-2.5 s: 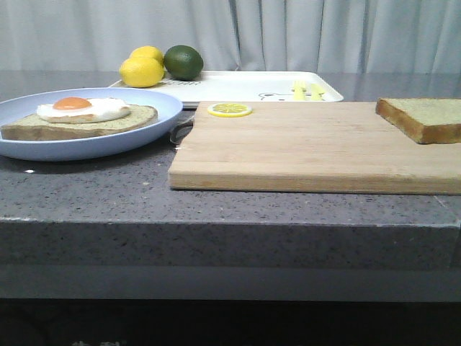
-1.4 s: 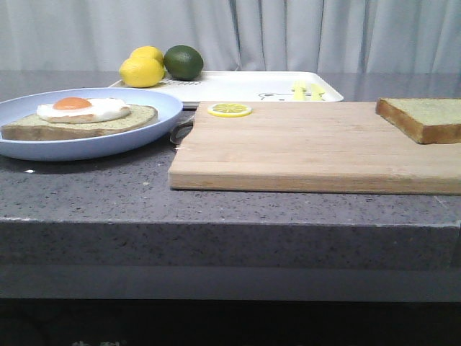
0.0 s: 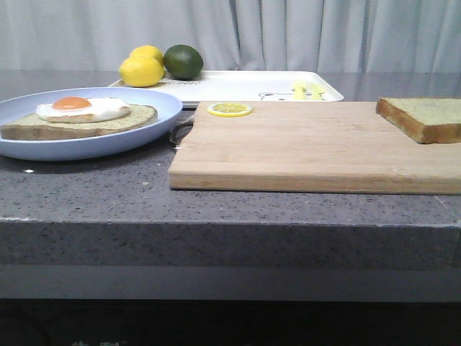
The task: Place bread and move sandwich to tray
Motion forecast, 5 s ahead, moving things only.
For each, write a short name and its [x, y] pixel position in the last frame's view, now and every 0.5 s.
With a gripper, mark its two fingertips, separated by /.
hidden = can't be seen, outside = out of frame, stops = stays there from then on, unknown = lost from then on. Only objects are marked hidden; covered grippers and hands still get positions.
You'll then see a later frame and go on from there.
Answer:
plain bread slice: [437, 119] [437, 119] [437, 119] [437, 119] [434, 118] [368, 88] [207, 13] [78, 39] [66, 81] [71, 89] [72, 92]
robot's right gripper: outside outside outside outside outside outside outside [119, 2]/[124, 11] [130, 66]/[134, 73] [138, 39]/[151, 61] outside

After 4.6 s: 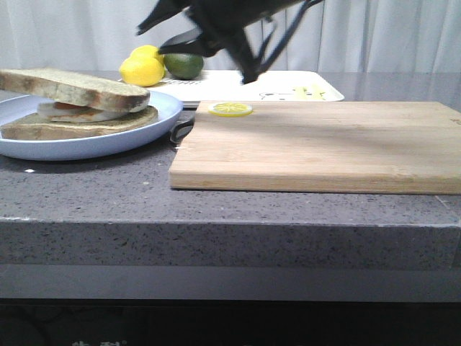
plain bread slice: [72, 89] [72, 92] [72, 93] [72, 93] [72, 93] [72, 93] [72, 93] [70, 90] [69, 70] [77, 19] [111, 7]
light blue plate: [78, 124] [78, 124] [78, 124] [78, 124] [78, 124] [78, 124] [78, 124] [75, 123] [73, 106] [83, 54] [116, 24]
bread slice with fried egg: [80, 120] [80, 120] [80, 120] [80, 120] [80, 120] [80, 120] [80, 120] [78, 118] [76, 100] [85, 49] [119, 20]
robot's right gripper: [152, 28]/[166, 50] outside outside outside outside stops

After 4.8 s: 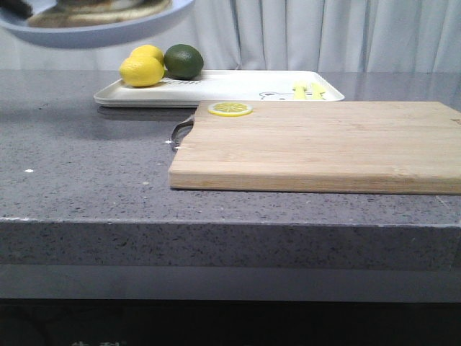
plain bread slice: [91, 0] [140, 17] [190, 34] [213, 50] [217, 59] stops
light blue plate: [97, 16] [145, 35] [193, 54] [214, 70] [216, 79] [218, 82] stops
bread slice with fried egg: [99, 10] [147, 34] [194, 57] [214, 72] [217, 77] [220, 78] stops
robot's left gripper: [11, 15]/[12, 13] [104, 28]/[105, 26] [146, 67]/[147, 66] [158, 71]/[159, 70] [155, 76]/[167, 66] [153, 42]/[154, 41] outside outside outside outside outside

